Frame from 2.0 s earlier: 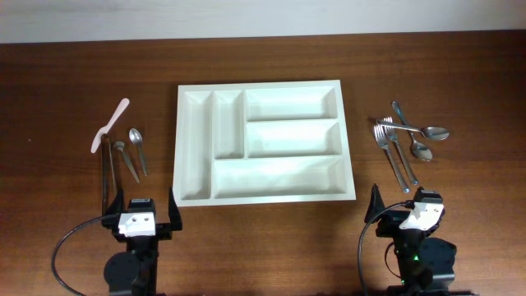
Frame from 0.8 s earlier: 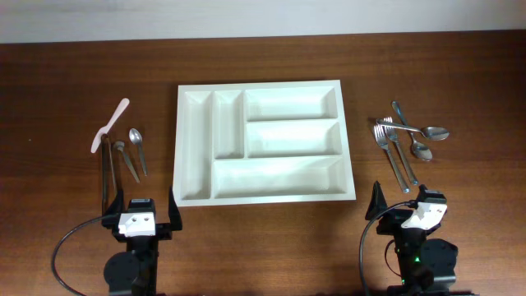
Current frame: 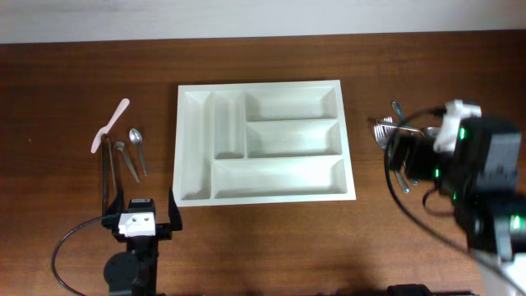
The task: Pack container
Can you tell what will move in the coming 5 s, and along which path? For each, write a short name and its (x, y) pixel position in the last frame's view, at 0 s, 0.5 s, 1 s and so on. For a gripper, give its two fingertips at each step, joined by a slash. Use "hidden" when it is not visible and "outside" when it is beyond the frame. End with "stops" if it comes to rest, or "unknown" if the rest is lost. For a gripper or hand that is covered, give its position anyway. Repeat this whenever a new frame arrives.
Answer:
robot's right gripper: (392, 136)/(442, 141) (411, 104)/(447, 126) (410, 128)/(444, 149) (392, 135)/(430, 138) (370, 149)/(404, 150) (369, 153)/(402, 153) (366, 159)/(399, 158) (366, 155)/(397, 154) (369, 156)/(400, 155) (381, 158)/(401, 156) (388, 158)/(396, 157)

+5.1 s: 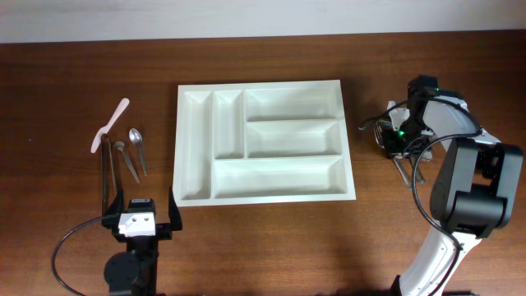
silver fork: (393, 154) (385, 156) (378, 149) (361, 136) (333, 120) (304, 122) (290, 135) (288, 141) stops
robot's right gripper: (390, 158)/(394, 157) (384, 157)/(384, 157) (376, 155)/(377, 155) (381, 116)/(381, 116) (337, 108)/(338, 108) (293, 121)/(293, 121) (288, 138)/(289, 134) (281, 135)/(287, 115) (328, 73)/(353, 67) (418, 89)/(440, 96) (431, 110)/(452, 119)

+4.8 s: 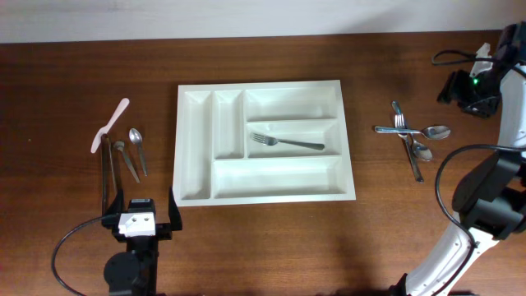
large silver spoon: (417, 132) (417, 132) (417, 132) (414, 131) (411, 129) (410, 129) (407, 128) (404, 127) (406, 107) (370, 89) (325, 74)
robot's right gripper: (438, 100)/(460, 109) (422, 121)/(441, 130) (444, 125)/(462, 136) (434, 117)/(450, 129) (429, 116)/(443, 128) (426, 118)/(438, 129) (427, 120)/(428, 121) (424, 119)/(424, 119) (429, 96)/(429, 96) (414, 57)/(414, 57) (336, 50)/(336, 50)

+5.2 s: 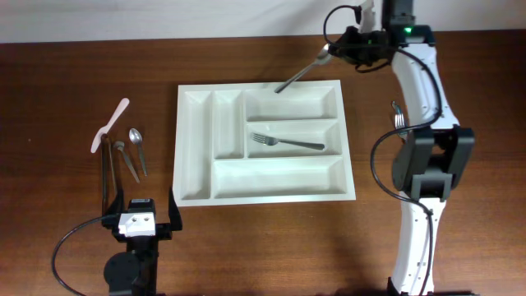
large silver spoon: (307, 67) (286, 84) (296, 99) (297, 105) (293, 109) stops
robot's right gripper: (328, 51)/(328, 51) (308, 73)/(308, 73) (322, 85)/(322, 85) (318, 86)/(322, 88) (346, 83)/(353, 85) (405, 106)/(415, 109) (401, 127)/(411, 129) (411, 124)/(421, 125) (424, 131)/(433, 133) (414, 137)/(424, 137) (409, 140)/(418, 141)

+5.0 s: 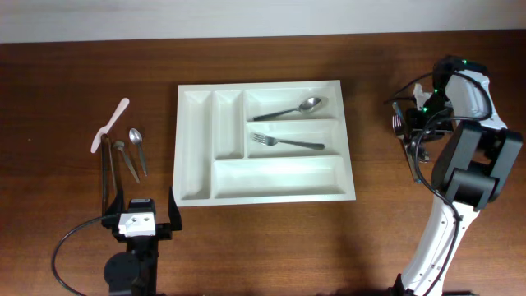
large silver spoon: (413, 136) (412, 136) (411, 136) (380, 116) (348, 96) (318, 83) (297, 98) (290, 113) stops
robot's right gripper: (409, 140)/(418, 141) (411, 136)/(411, 136) (409, 136)/(409, 136) (415, 117)/(416, 117) (385, 79)/(385, 79) (307, 83)/(307, 83) (296, 99)/(297, 98) (292, 101)/(297, 88) (326, 72)/(338, 67) (393, 98)/(410, 97) (388, 122)/(406, 122)

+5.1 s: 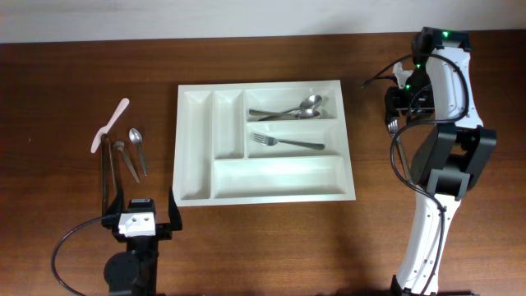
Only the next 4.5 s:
silver fork: (400, 148) (400, 148) (400, 148) (400, 148) (401, 131) (383, 101) (332, 103) (302, 124) (294, 143) (294, 143)
robot's right gripper: (388, 123)/(406, 123) (389, 136)/(408, 137) (388, 145)/(403, 146) (397, 145)/(397, 145) (397, 136)/(397, 136) (394, 88)/(394, 88) (315, 99)/(316, 99) (301, 129)/(301, 129) (298, 139)/(300, 126) (296, 94)/(312, 68)

